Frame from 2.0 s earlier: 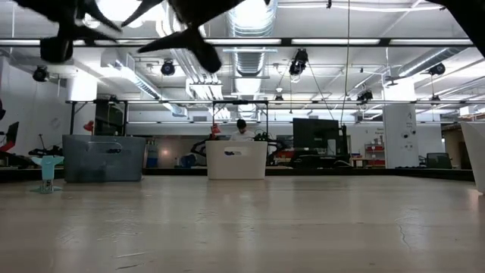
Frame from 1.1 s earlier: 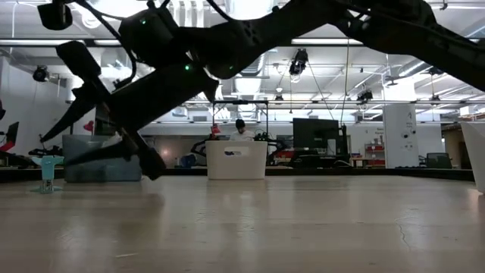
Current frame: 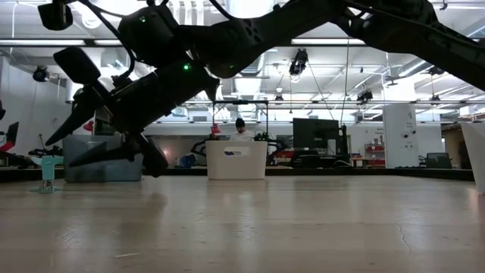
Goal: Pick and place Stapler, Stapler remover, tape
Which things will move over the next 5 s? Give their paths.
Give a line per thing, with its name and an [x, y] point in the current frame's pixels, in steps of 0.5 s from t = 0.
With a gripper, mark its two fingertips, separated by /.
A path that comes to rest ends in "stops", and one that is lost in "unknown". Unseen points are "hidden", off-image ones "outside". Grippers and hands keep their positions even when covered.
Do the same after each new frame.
teal staple remover: [48, 174] [48, 174] [47, 174] [39, 165] [23, 124] [55, 50] [119, 1] hidden hidden hidden hidden
right gripper: [45, 145]/[69, 165] [39, 146]/[63, 165] [31, 154]/[52, 167] [38, 148]/[45, 154] [36, 109]/[39, 111] [61, 36]/[64, 40] outside outside outside outside outside

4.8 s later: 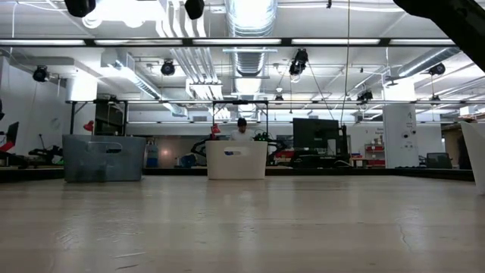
teal staple remover: hidden hidden [114, 37] [109, 102] [107, 145] [108, 150] hidden hidden hidden hidden hidden
left gripper: outside outside [119, 27]/[117, 30] [115, 92]/[112, 94] [114, 134]/[110, 135] [117, 125]/[112, 127] [123, 58]/[120, 61] [118, 21]/[116, 24] [101, 34]/[100, 37] [106, 65]/[104, 68] [116, 72]/[114, 75]

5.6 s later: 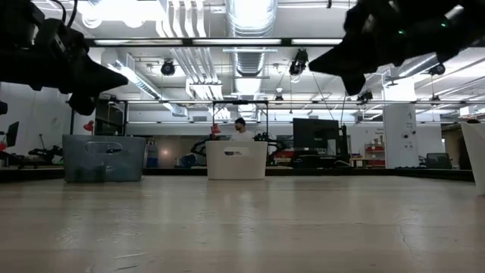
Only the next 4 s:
left gripper: [128, 80]/[127, 83] [130, 80]/[128, 83] [127, 80]/[125, 84] [127, 89]/[126, 93] stops
right gripper: [308, 64]/[310, 69] [347, 56]/[348, 61] [361, 69]/[361, 73] [368, 86]/[369, 90] stops

